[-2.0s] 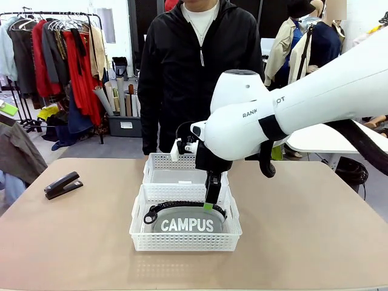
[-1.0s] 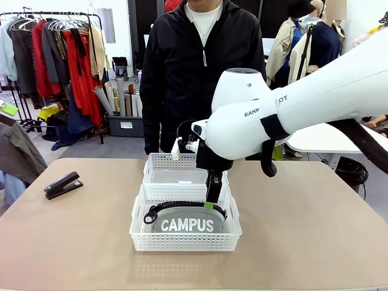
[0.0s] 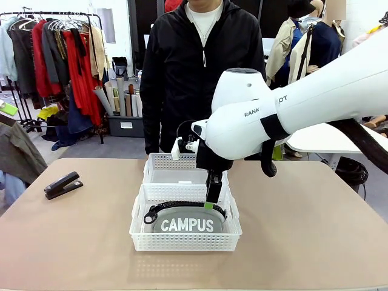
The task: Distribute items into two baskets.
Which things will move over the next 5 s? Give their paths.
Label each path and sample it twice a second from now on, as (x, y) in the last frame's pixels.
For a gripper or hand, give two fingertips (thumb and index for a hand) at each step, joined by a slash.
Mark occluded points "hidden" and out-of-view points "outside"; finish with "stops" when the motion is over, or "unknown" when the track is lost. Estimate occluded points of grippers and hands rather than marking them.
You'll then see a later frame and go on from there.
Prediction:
hand on the left: outside outside outside outside (158, 167)/(153, 173) (159, 165)/(155, 171) (161, 163)/(156, 170) (139, 119)/(129, 118) (104, 136)/(83, 147) (107, 145)/(86, 158) (105, 145)/(84, 158)
hand on the right: outside outside (233, 167)/(236, 173) (233, 167)/(236, 173) (233, 166)/(236, 173) (231, 166)/(234, 173) (229, 166)/(232, 173) (228, 166)/(231, 173) (233, 166)/(236, 172) (234, 164)/(237, 170) (224, 161)/(227, 169)
robot's right gripper: (210, 186)/(207, 208) (213, 181)/(209, 201) (239, 162)/(235, 170) (279, 156)/(278, 153) (316, 140)/(315, 132) (333, 133)/(334, 123) (345, 136)/(348, 124) stops

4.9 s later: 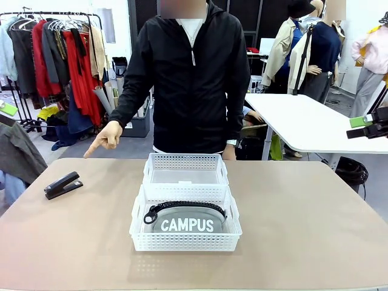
hand on the left: (105, 145)/(84, 158) (102, 145)/(81, 158) (104, 146)/(83, 158) (111, 145)/(88, 156) (110, 147)/(87, 158) (109, 149)/(86, 160) (107, 150)/(85, 161) (105, 150)/(83, 162) (104, 151)/(82, 163) (104, 151)/(82, 163) (113, 149)/(101, 159)
hand on the right: (224, 161)/(227, 169) (223, 162)/(227, 169) (224, 163)/(227, 170) (230, 165)/(233, 172) (231, 166)/(234, 173) (231, 167)/(234, 173) (229, 167)/(232, 173) stops
robot's left gripper: (15, 114)/(14, 124) (19, 114)/(17, 123) (46, 119)/(39, 124) (57, 137)/(46, 137) (61, 152)/(51, 146) (57, 166)/(50, 157) (58, 172)/(53, 162) (59, 179)/(54, 168) (63, 186)/(58, 174) (63, 191)/(59, 181) (63, 193)/(58, 183)

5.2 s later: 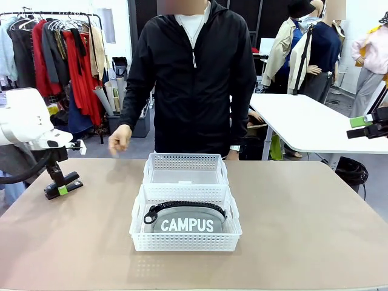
black stapler: (64, 186) (63, 186) (63, 186) (62, 181) (57, 169) (48, 150) (46, 142) (45, 136) stops
hand on the left: (119, 148)/(114, 156) (153, 168)/(149, 174) (153, 170)/(149, 176) outside outside outside outside outside (190, 129)/(195, 139) (191, 127)/(188, 144) (189, 129)/(184, 147)
robot's left gripper: (63, 193)/(59, 185) (62, 192)/(60, 188) (62, 192)/(60, 188) (62, 191)/(60, 188) (55, 174)/(53, 170) (47, 157)/(46, 153) (42, 142)/(43, 137) stops

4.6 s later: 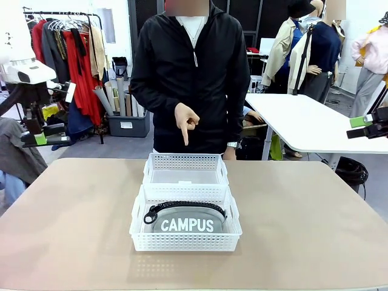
black stapler: (45, 136) (45, 136) (48, 136) (64, 133) (91, 132) (116, 132) (136, 138) (154, 145) (168, 151) (181, 161) (183, 169)
hand on the left: (192, 127)/(187, 145) (188, 129)/(183, 147) (186, 131)/(180, 149) (186, 132)/(180, 151) (187, 134)/(181, 152) (191, 135)/(183, 153) (192, 133)/(184, 152) (190, 133)/(182, 151) (190, 132)/(183, 151) (187, 134)/(181, 151) (172, 145)/(167, 156)
hand on the right: (224, 162)/(227, 170) (224, 162)/(227, 169) (224, 162)/(227, 169) (224, 163)/(228, 170) (227, 163)/(230, 170) (235, 164)/(238, 171) stops
robot's left gripper: (42, 143)/(43, 138) (42, 143)/(43, 138) (43, 143)/(44, 138) (62, 140)/(63, 135) (89, 137)/(90, 132) (112, 138)/(114, 133) (134, 144)/(136, 139) (153, 150)/(154, 145) (167, 155)/(168, 150) (179, 165)/(180, 160) (182, 173)/(183, 168)

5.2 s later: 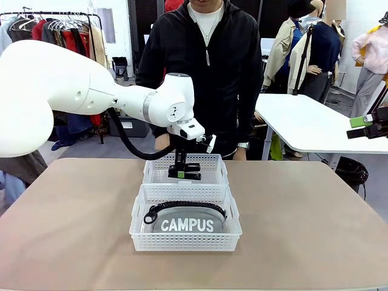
hand on the left: (166, 149)/(162, 158) (152, 162)/(147, 169) (156, 164)/(152, 170) (156, 165)/(151, 172) (155, 166)/(150, 173) (155, 166)/(150, 172) (154, 165)/(149, 172) (153, 165)/(148, 172) (153, 165)/(149, 172) (156, 165)/(152, 172) (157, 165)/(153, 172)
robot's left gripper: (182, 175)/(184, 170) (182, 177)/(183, 172) (182, 179)/(183, 174) (181, 178)/(182, 168) (178, 168)/(179, 154) (177, 166)/(178, 152) (177, 167)/(178, 153) (177, 167)/(178, 153) (177, 167)/(178, 153) (165, 150)/(161, 139) (131, 130)/(123, 127)

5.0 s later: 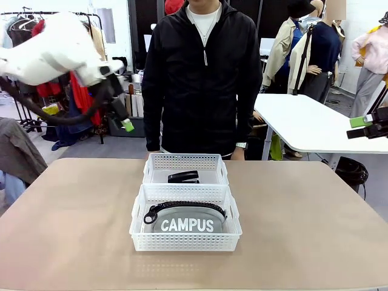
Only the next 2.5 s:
robot's left gripper: (131, 130)/(123, 127) (95, 119)/(89, 123) (62, 126)/(59, 132) (41, 117)/(41, 126) stops

